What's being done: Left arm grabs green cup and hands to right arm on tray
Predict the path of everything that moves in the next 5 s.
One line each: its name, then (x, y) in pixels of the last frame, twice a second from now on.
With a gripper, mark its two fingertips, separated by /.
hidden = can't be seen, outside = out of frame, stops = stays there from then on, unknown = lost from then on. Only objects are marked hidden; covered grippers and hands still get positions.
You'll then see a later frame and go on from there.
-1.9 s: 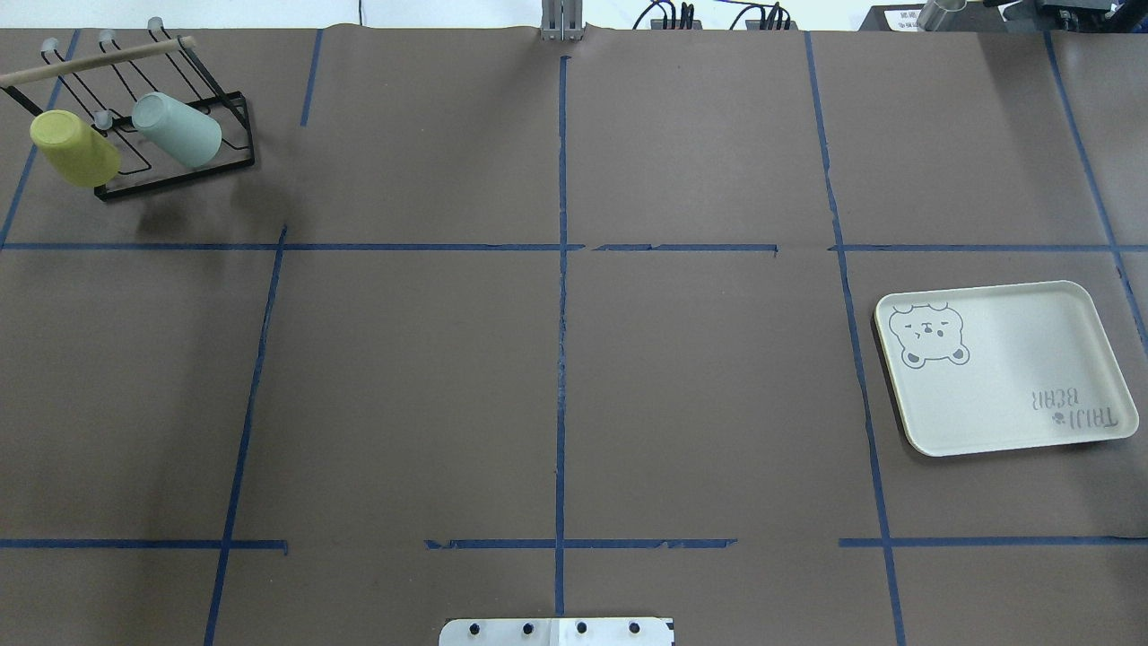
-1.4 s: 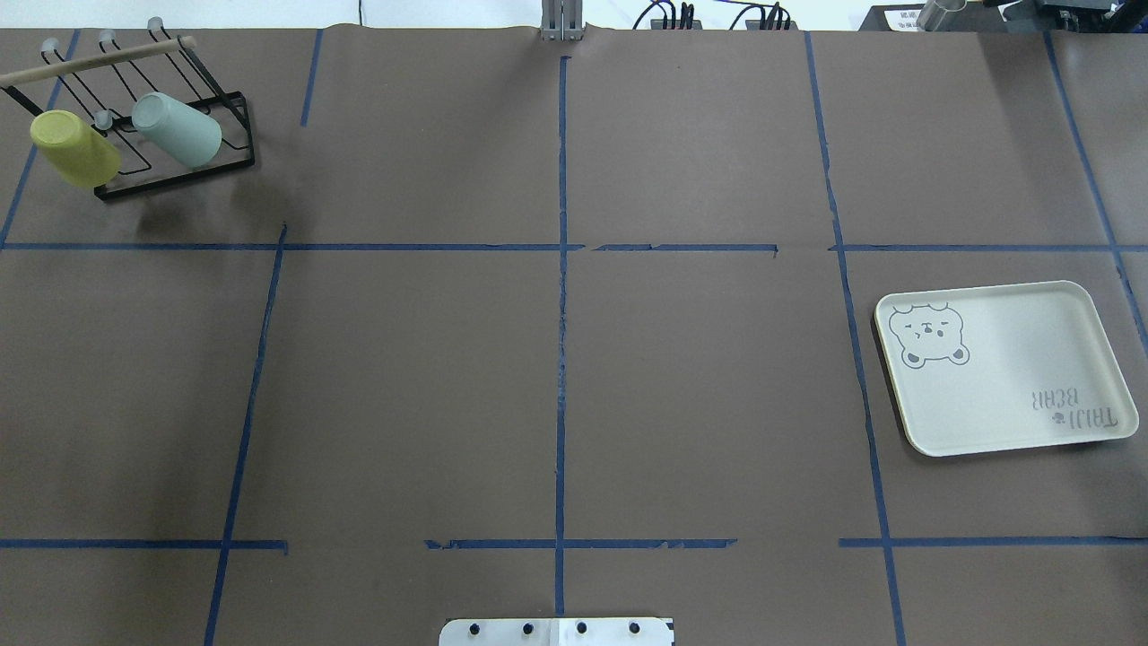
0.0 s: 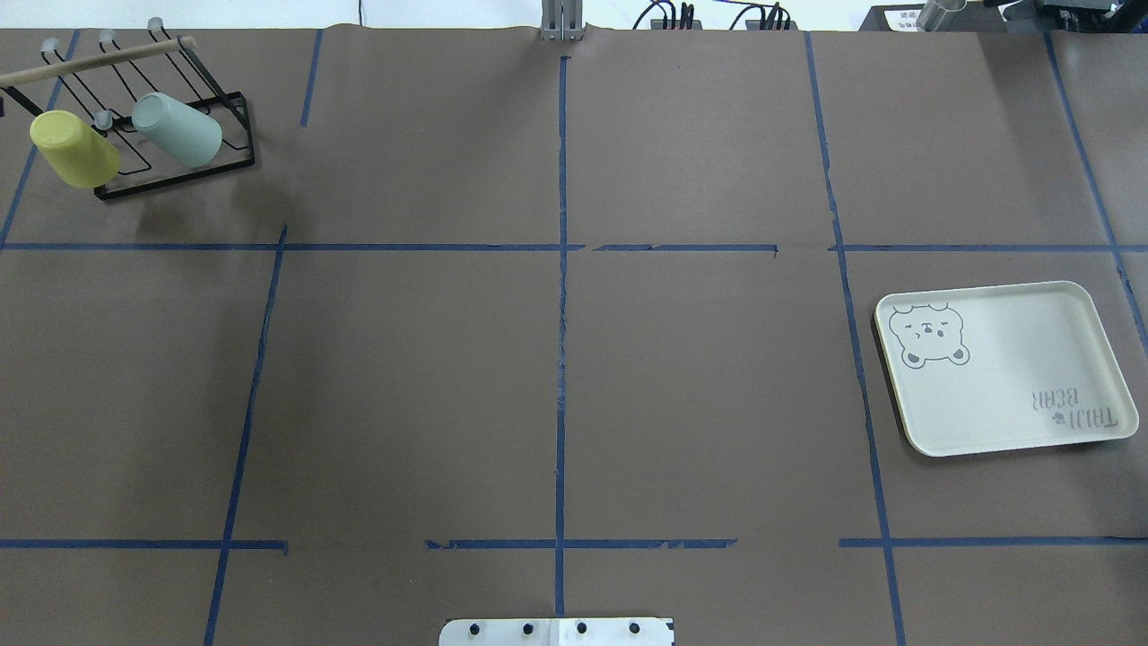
robot's left gripper: outside/(2, 108) (52, 89)/(121, 81) (107, 98)/(172, 86) (116, 109)/(180, 98) (121, 112)/(185, 101) (129, 122)/(193, 111) (132, 125)/(195, 115) (139, 122)/(202, 113) (145, 120)/(208, 111) stops

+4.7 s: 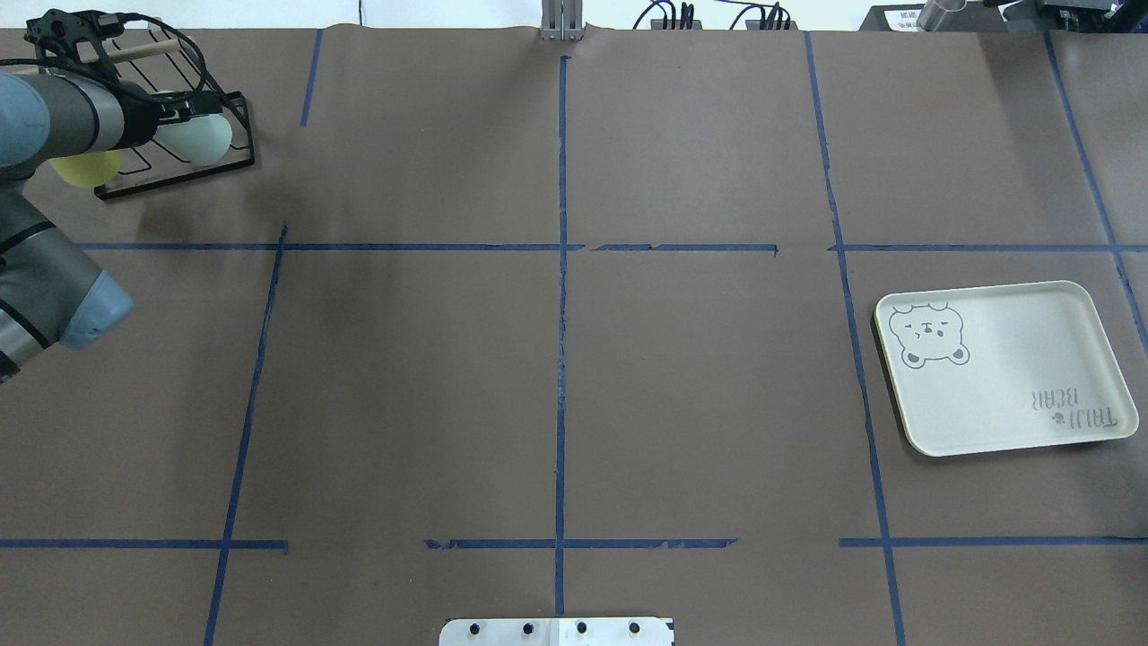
pale green cup: (190, 127) (186, 129) (181, 131) (181, 131) (181, 131) (183, 130) (180, 126) (174, 120) (141, 103) (116, 70) (183, 109)
robot's left gripper: (152, 115)/(215, 106) (149, 119)/(212, 110) (146, 119)/(210, 112) (145, 118)/(210, 114) (143, 117)/(208, 117) (149, 118)/(205, 118) (154, 115)/(200, 116) (149, 109)/(196, 110) (108, 87)/(159, 86) (72, 50)/(129, 46) (154, 95)/(203, 81)

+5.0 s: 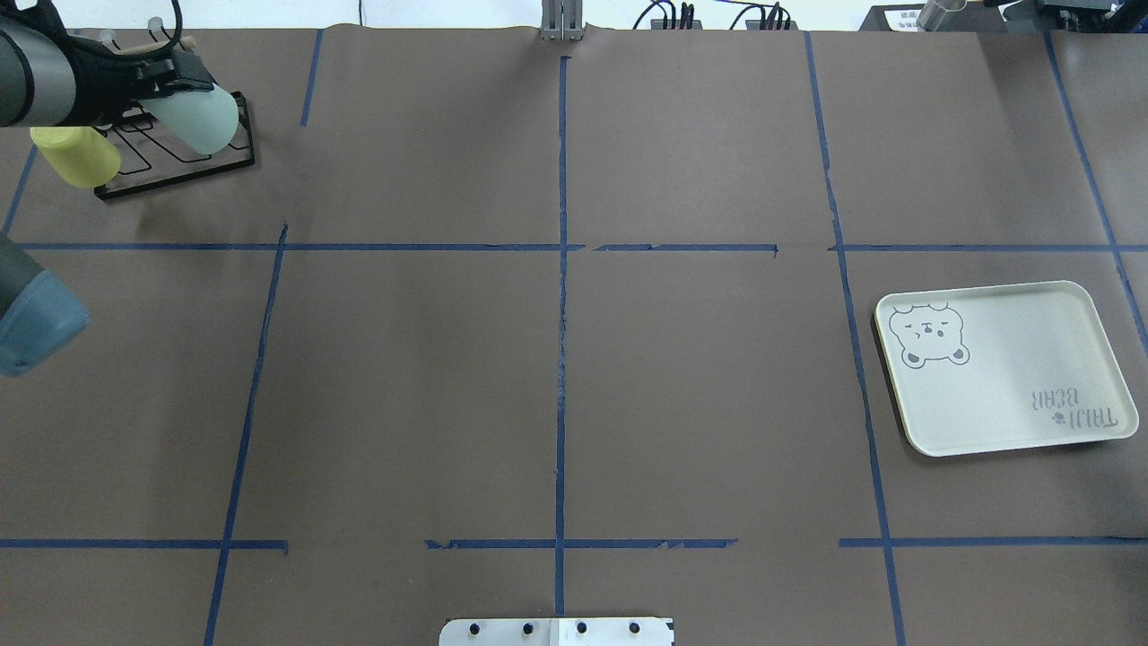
pale green cup: (187, 111) (261, 131) (344, 147) (421, 185) (476, 232) (501, 260) (525, 269) (533, 270) (540, 276) (545, 280) (549, 280)
robot's left gripper: (159, 97)/(207, 83) (236, 124)/(277, 99) (322, 149)/(353, 113) (405, 191)/(425, 145) (459, 236)/(475, 190) (487, 266)/(500, 222) (513, 273)/(523, 226) (521, 276)/(530, 227) (525, 281)/(535, 232) (535, 287)/(546, 239) (539, 286)/(550, 237)
robot's right gripper: outside (1107, 228)/outside (969, 204)/(1011, 224) (873, 213)/(888, 247) (754, 267)/(743, 304) (677, 260)/(662, 309) (608, 230)/(604, 285) (586, 219)/(583, 276) (581, 210)/(577, 269) stops

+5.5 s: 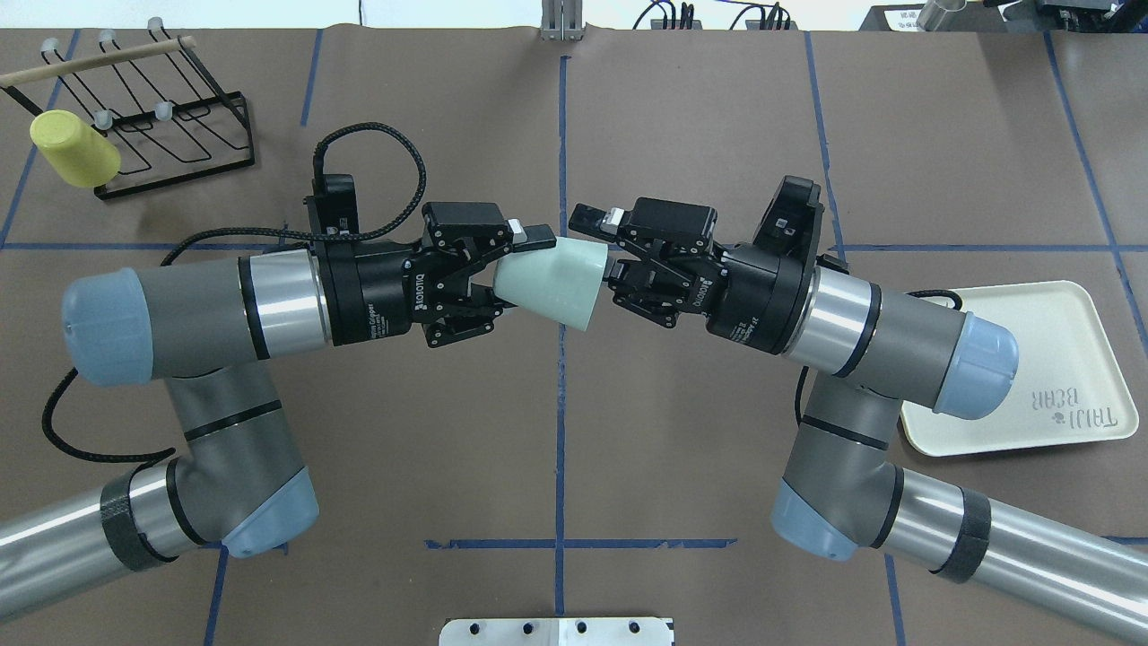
pale green cup: (553, 280) (552, 281) (551, 281) (551, 282) (551, 282) (551, 283) (552, 285) (554, 287) (576, 284) (662, 245) (770, 218)
robot's left gripper: (540, 286)/(550, 237) (540, 286)/(550, 237) (540, 286)/(550, 237) (539, 286)/(550, 238) (539, 287)/(550, 238) (538, 287)/(549, 239) (525, 295)/(541, 229) (512, 272)/(528, 206) (464, 229)/(491, 173) (345, 216)/(396, 188) (150, 177)/(213, 172)
robot's right gripper: (569, 215)/(567, 255) (566, 223)/(565, 251) (565, 229)/(564, 258) (562, 238)/(561, 265) (559, 246)/(559, 271) (558, 254)/(558, 267) (559, 260)/(558, 262) (559, 263)/(559, 265) (579, 265)/(579, 267) (645, 225)/(646, 226) (746, 200)/(748, 201)

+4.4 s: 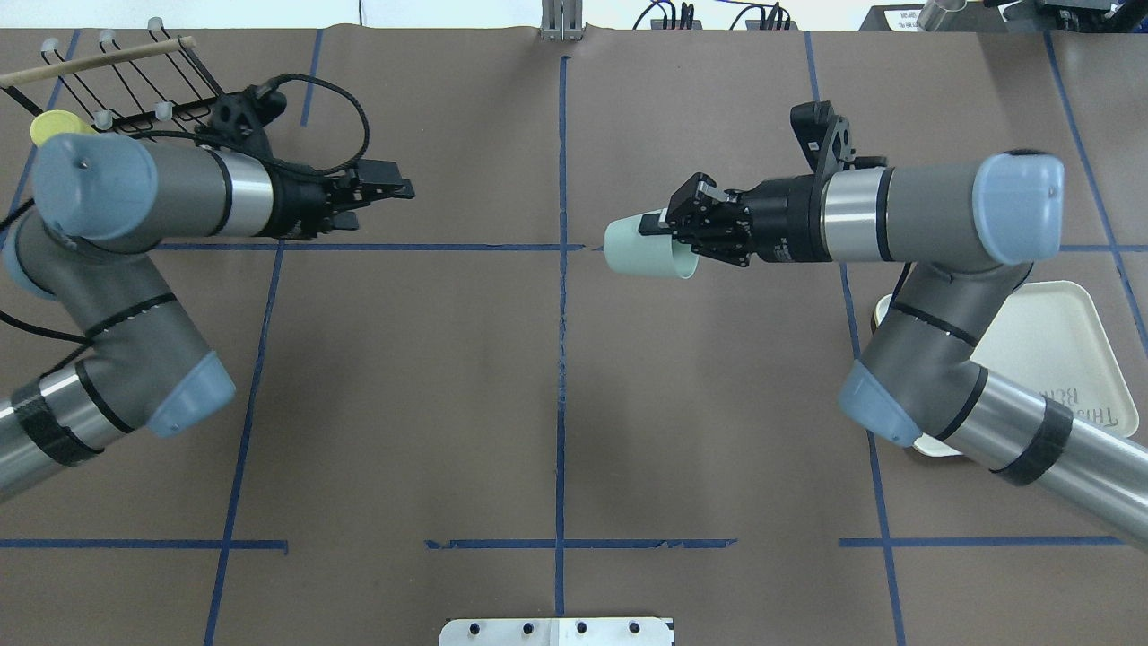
pale green cup: (651, 248) (759, 221) (895, 224) (1006, 257) (1088, 295) (1088, 319) (1054, 337) (1044, 339) (1036, 341) stops
robot's left gripper: (360, 218)/(410, 189) (170, 178)/(232, 170) outside/(29, 174) outside outside outside stops
robot's right gripper: (636, 229)/(637, 231) (735, 199)/(737, 201) (862, 213)/(864, 214) (988, 254)/(991, 254) (1065, 301)/(1068, 300) (1071, 315)/(1074, 315) (1026, 339)/(1028, 339) (1006, 346)/(1010, 346) (970, 334)/(1015, 328) (1015, 313)/(1080, 304) outside

